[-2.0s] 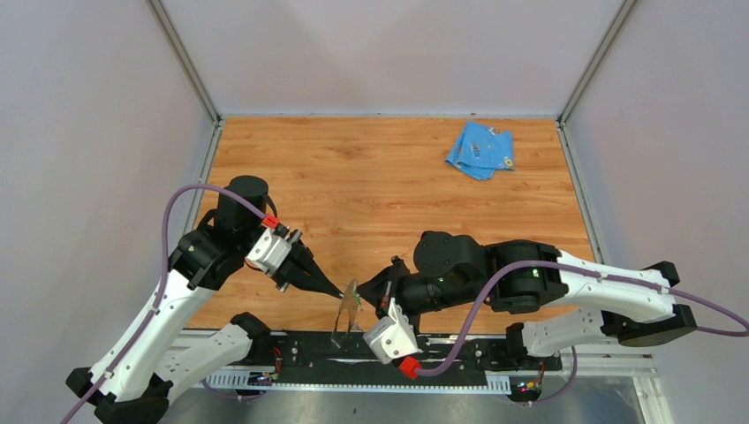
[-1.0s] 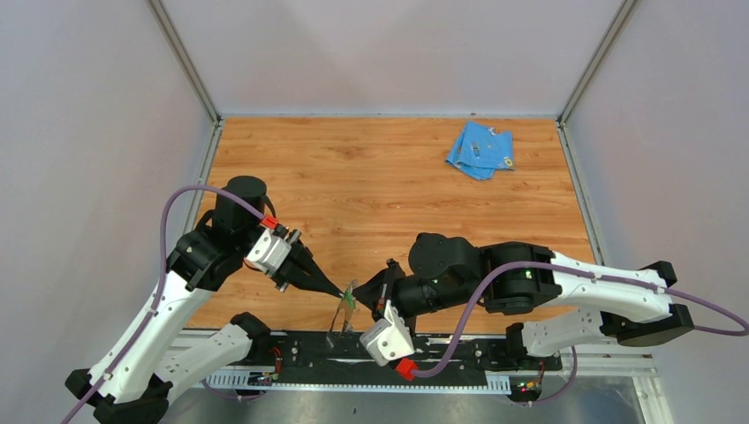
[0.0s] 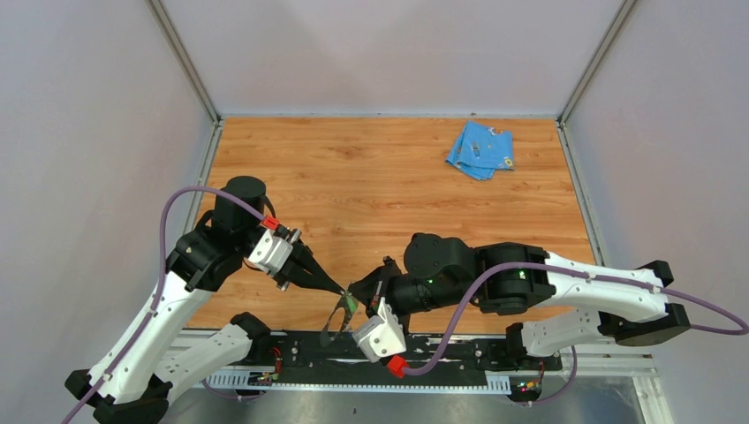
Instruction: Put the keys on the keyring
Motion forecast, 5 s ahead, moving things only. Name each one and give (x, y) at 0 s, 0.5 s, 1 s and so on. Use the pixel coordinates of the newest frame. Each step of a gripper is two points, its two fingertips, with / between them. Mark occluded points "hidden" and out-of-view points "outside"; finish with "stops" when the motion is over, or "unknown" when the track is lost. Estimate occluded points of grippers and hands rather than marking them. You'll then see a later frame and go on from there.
large flat metal keyring: (339, 317) (345, 307) hidden hidden hidden hidden (357, 245) (352, 242) (337, 237) (329, 236) (335, 252)
key with green tag: (350, 302) (352, 299) hidden hidden hidden hidden hidden hidden (332, 211) hidden hidden
key with blue tag: (349, 331) hidden hidden hidden hidden hidden (351, 281) (358, 272) (338, 276) (326, 275) (333, 289)
robot's left gripper: (343, 293)/(343, 293) (343, 292)/(343, 292) (344, 287)/(344, 287) (347, 287)/(347, 287) (347, 290)/(347, 290) (349, 260)/(349, 260) (351, 217)/(351, 217) (339, 208)/(339, 208) (323, 200)/(323, 200) (321, 199)/(321, 199) (328, 219)/(328, 219)
robot's right gripper: (348, 291)/(348, 291) (347, 287)/(347, 287) (345, 279)/(345, 279) (348, 279)/(348, 279) (344, 280)/(341, 272) (341, 251)/(339, 242) (332, 211)/(332, 199) (318, 204)/(317, 188) (301, 196)/(300, 184) (301, 193)/(302, 174) (311, 213)/(310, 187)

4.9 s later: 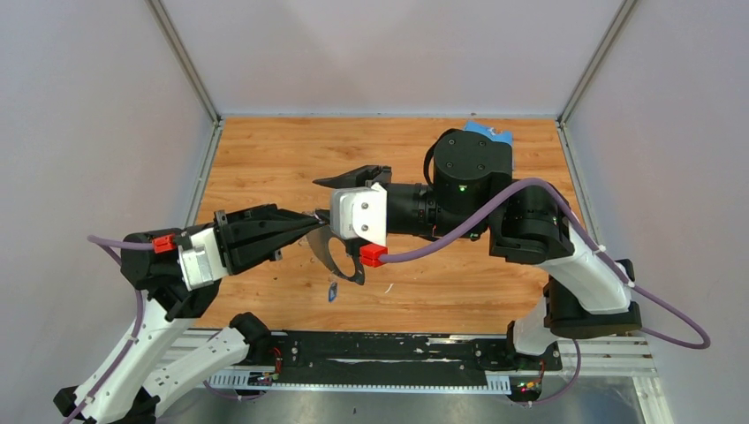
large flat metal keyring: (335, 251) (338, 256) (339, 252) (339, 254) (338, 259) (339, 253) (344, 261) (349, 262) (347, 234) (348, 223) (365, 233)
key with green tag: hidden hidden (350, 259) (357, 264) (366, 271) (366, 271) (366, 271) hidden (366, 271) stops
key with blue tag: (332, 289) (336, 290) (349, 285) (348, 289) (340, 295) (343, 291) (358, 303) (364, 299) (359, 263) (370, 256) (389, 259)
robot's left gripper: (328, 218)/(328, 218) (330, 224)/(330, 224) (332, 224)/(332, 224) (329, 224)/(329, 224) (333, 229)/(333, 229) (342, 220)/(342, 220) (348, 242)/(348, 242) (347, 234)/(347, 234) (347, 194)/(347, 194) (343, 191)/(343, 191) (345, 211)/(348, 220)
robot's right gripper: (311, 212)/(310, 186) (316, 216)/(313, 189) (329, 214)/(327, 188) (343, 215)/(342, 191) (361, 238)/(359, 218) (338, 242)/(348, 187) (342, 260)/(342, 216) (354, 255)/(361, 201) (354, 241)/(373, 195) (336, 216)/(339, 210) (373, 225)/(373, 225)

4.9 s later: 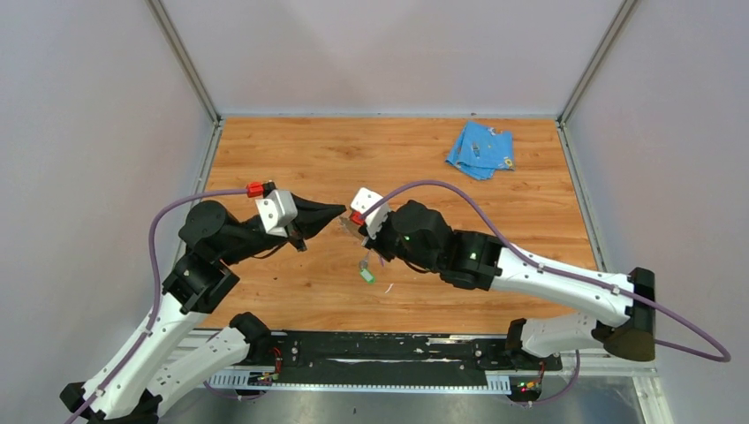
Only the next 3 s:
large flat metal keyring: (358, 232) (384, 236) (409, 240) (420, 241) stops
key with blue tag: (382, 259) (412, 261) (443, 263) (455, 264) stops
robot's left gripper: (346, 206)/(346, 206) (343, 218)/(346, 272) (335, 225)/(336, 274) (291, 195)/(315, 219) (271, 209)/(299, 218) (271, 212)/(301, 219) (266, 198)/(297, 205)
robot's right gripper: (362, 229)/(362, 229) (407, 223)/(408, 222) (411, 227)/(443, 209) (483, 218)/(518, 220) (508, 218)/(541, 224) (495, 224)/(528, 226) (496, 214)/(530, 217)

